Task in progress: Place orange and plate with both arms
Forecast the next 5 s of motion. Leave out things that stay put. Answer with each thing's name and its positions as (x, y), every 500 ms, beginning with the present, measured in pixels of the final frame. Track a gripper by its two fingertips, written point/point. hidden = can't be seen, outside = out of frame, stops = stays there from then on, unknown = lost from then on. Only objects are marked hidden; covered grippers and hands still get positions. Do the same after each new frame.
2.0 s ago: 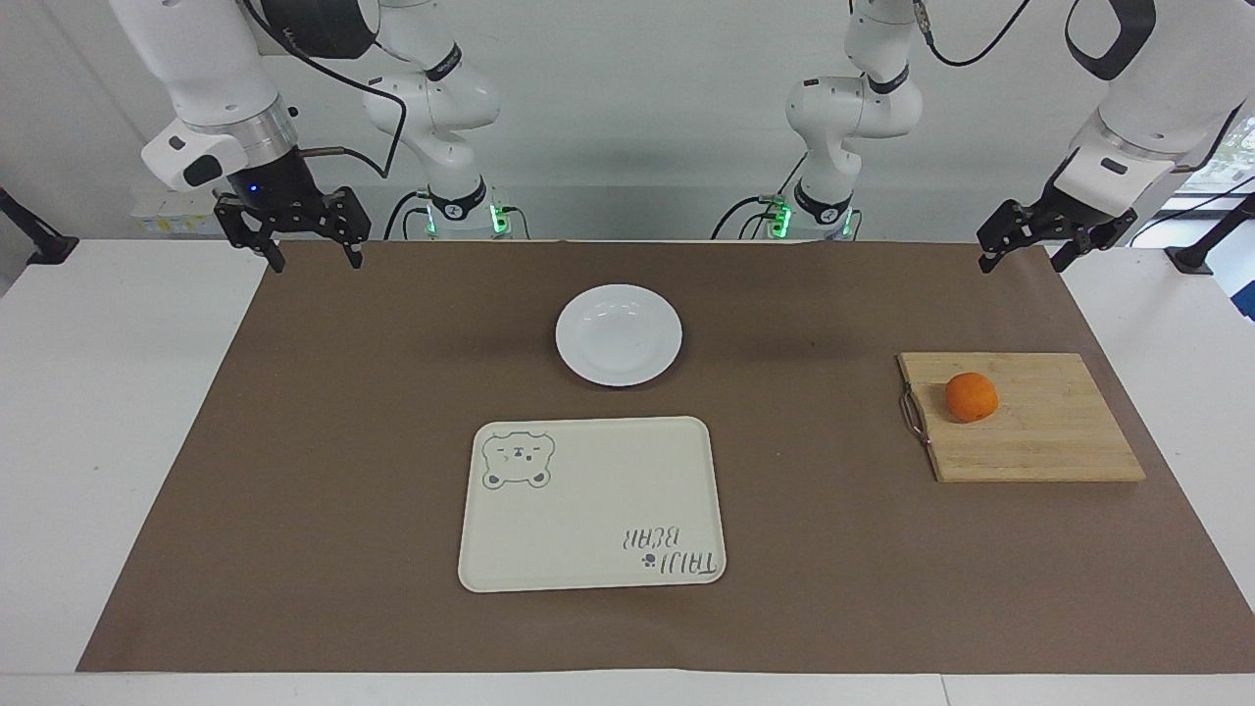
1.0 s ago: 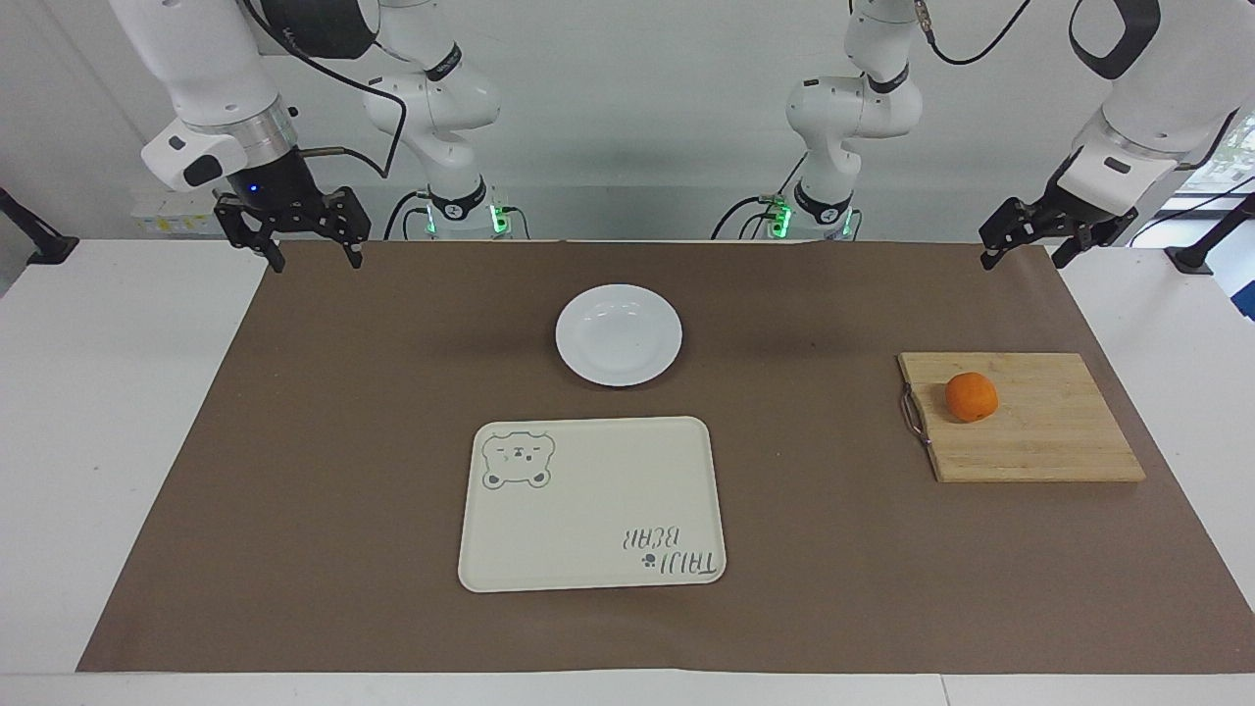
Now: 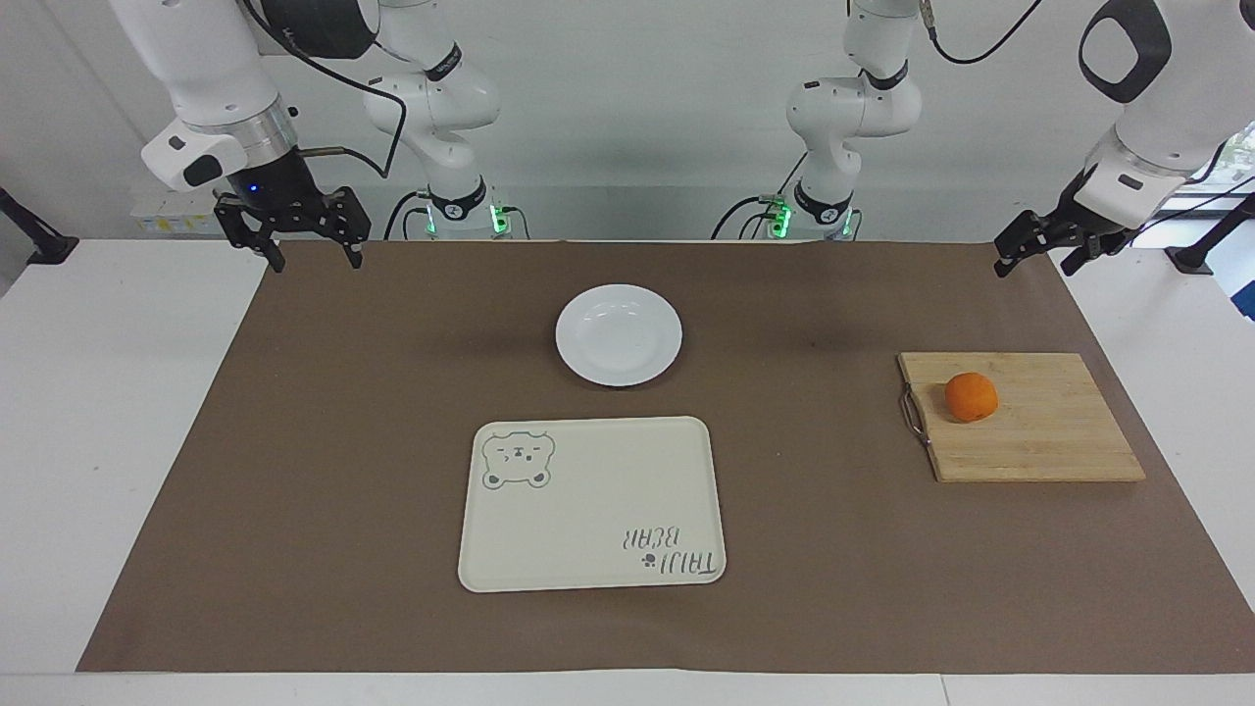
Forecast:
orange: (971, 396) (971, 396) (971, 396) (971, 396) (972, 396) (978, 396) (990, 379) (1002, 334) (996, 290) (924, 290) (809, 296)
robot's left gripper: (1006, 271)/(1068, 268) (1021, 301)/(1080, 300) (994, 348)/(1050, 347) (975, 398)/(1027, 394) (952, 405)/(1000, 400) (953, 408)/(990, 403) (963, 391)/(1001, 385) (973, 340)/(1018, 337) (964, 290)/(1016, 290) (900, 294)/(952, 294) (782, 302)/(830, 300)

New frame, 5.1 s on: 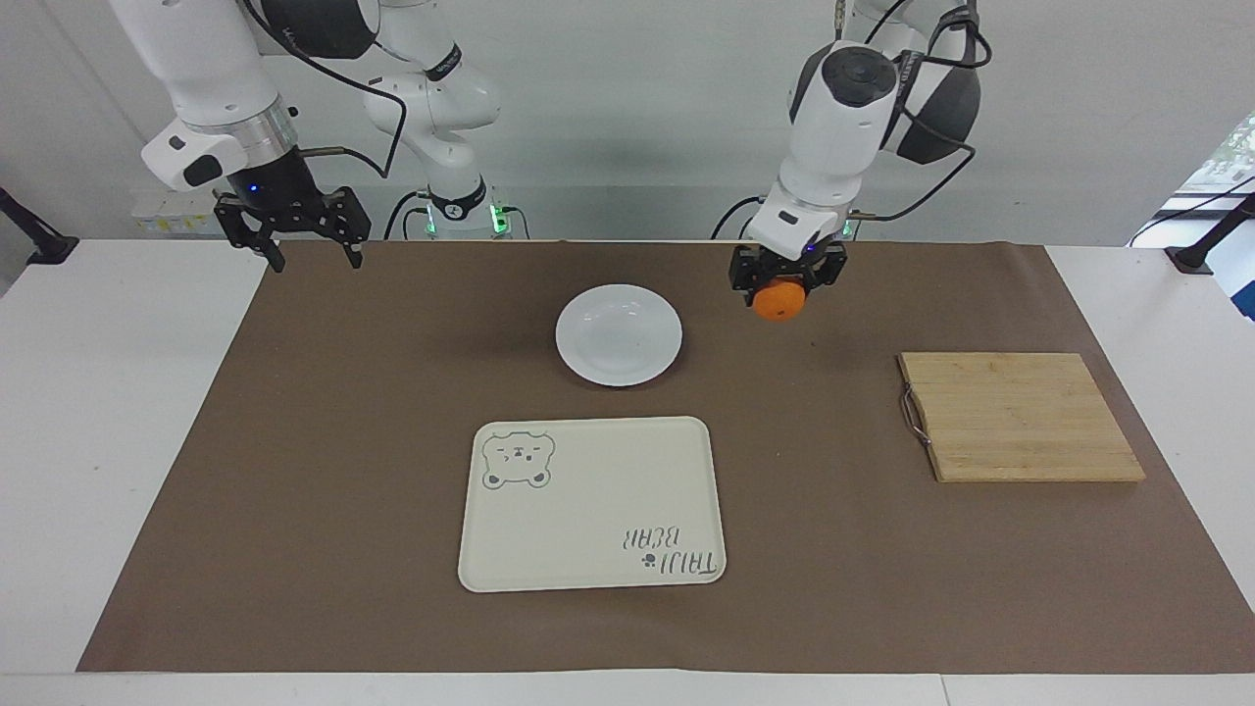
orange: (778, 296) (676, 302) (625, 312) (616, 324) stops
robot's left gripper: (750, 304)/(797, 301) (654, 310)/(696, 306) (602, 324)/(640, 320) (596, 334)/(643, 329) (654, 329)/(706, 324) (777, 317)/(835, 316) (878, 316)/(938, 318) (948, 283)/(1012, 286) stops
robot's right gripper: (283, 266)/(355, 262) (283, 266)/(355, 262) (283, 266)/(355, 262) (283, 266)/(355, 262) (283, 266)/(355, 262) (283, 266)/(355, 262) (330, 271)/(400, 261) (432, 308)/(487, 290) (498, 325)/(542, 304) (532, 341)/(569, 319) (553, 356)/(584, 335)

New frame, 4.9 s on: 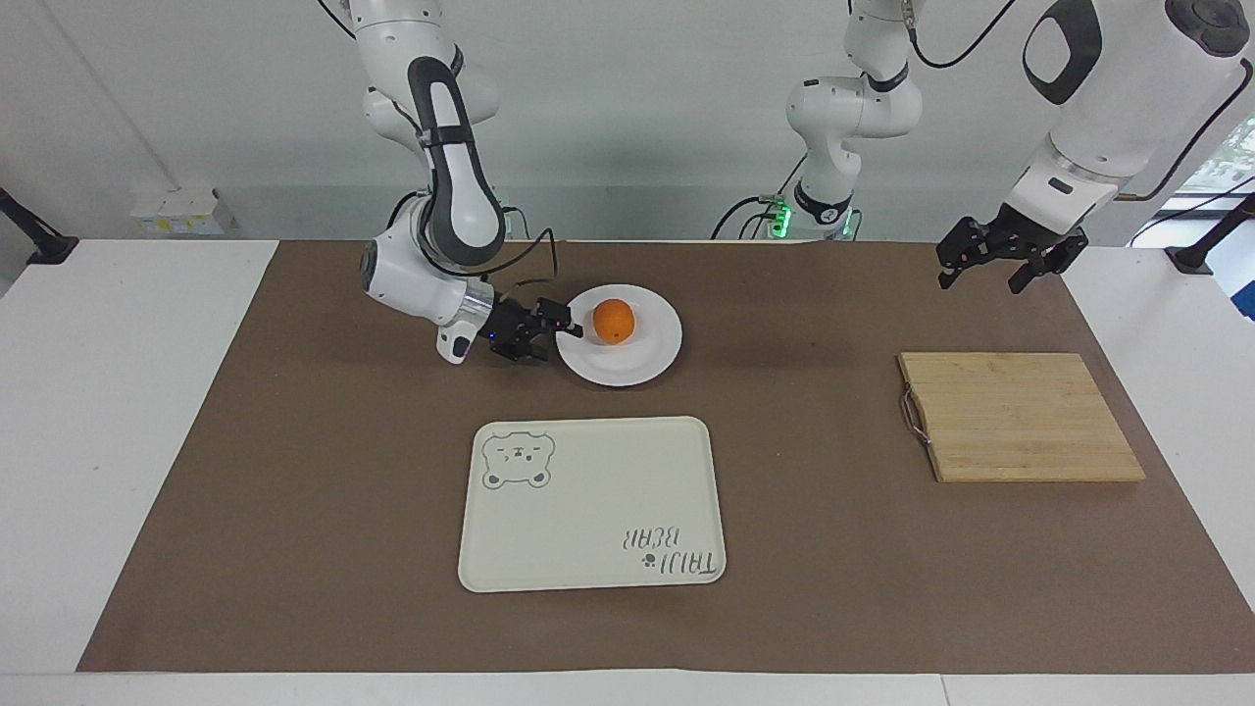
orange: (614, 322) (614, 322) (616, 322) (630, 326) (641, 342) (635, 354) (603, 396) (602, 448) (631, 496) (629, 457) (635, 467)
white plate: (618, 335) (618, 335) (619, 335) (624, 336) (628, 339) (630, 357) (628, 410) (620, 454) (610, 478) stops
robot's right gripper: (548, 356)/(580, 334) (562, 351)/(592, 331) (568, 346)/(588, 331) (580, 339)/(581, 338) (584, 340)/(585, 339) (580, 359)/(582, 357) (575, 406)/(577, 405) (565, 446)/(567, 446) (556, 467)/(558, 467) stops

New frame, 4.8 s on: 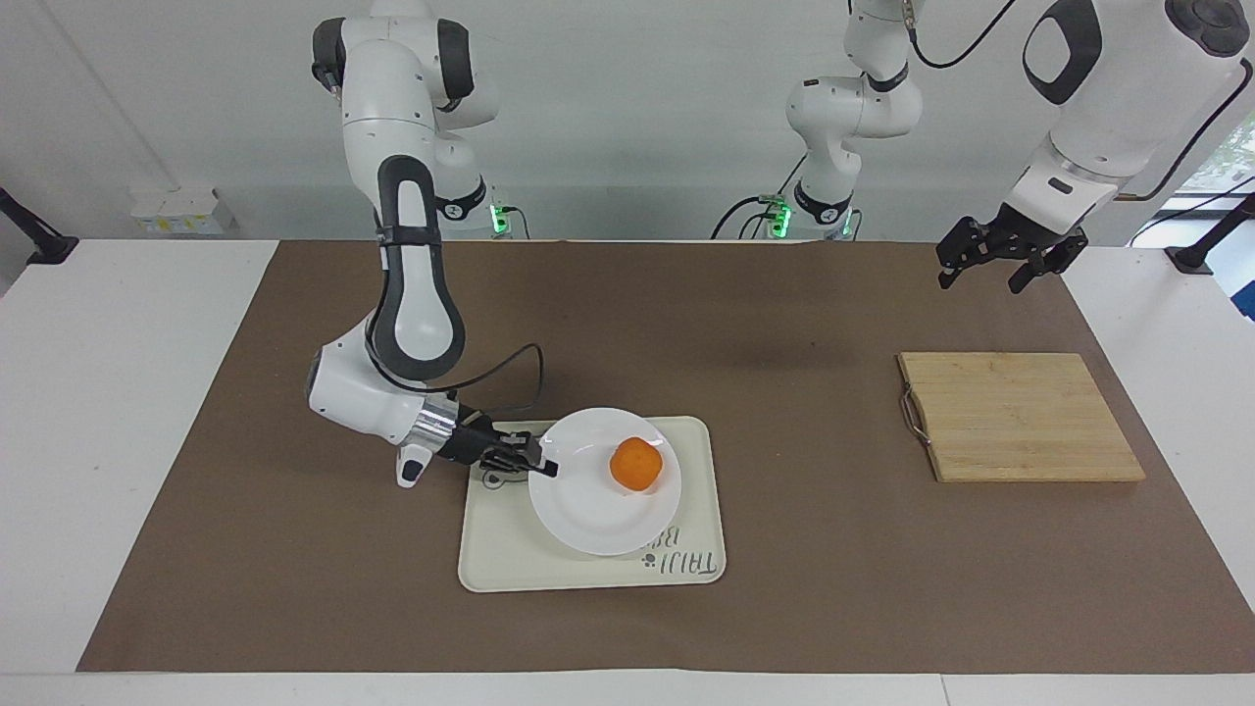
robot's right gripper: (552, 472)/(554, 471) (549, 476)/(552, 475) (529, 478)/(556, 469) (470, 481)/(514, 464) (389, 446)/(450, 432) (319, 378)/(386, 366) (293, 298)/(364, 295) (293, 278)/(364, 278) (273, 277)/(344, 276) (269, 268)/(337, 269) (271, 263)/(341, 262)

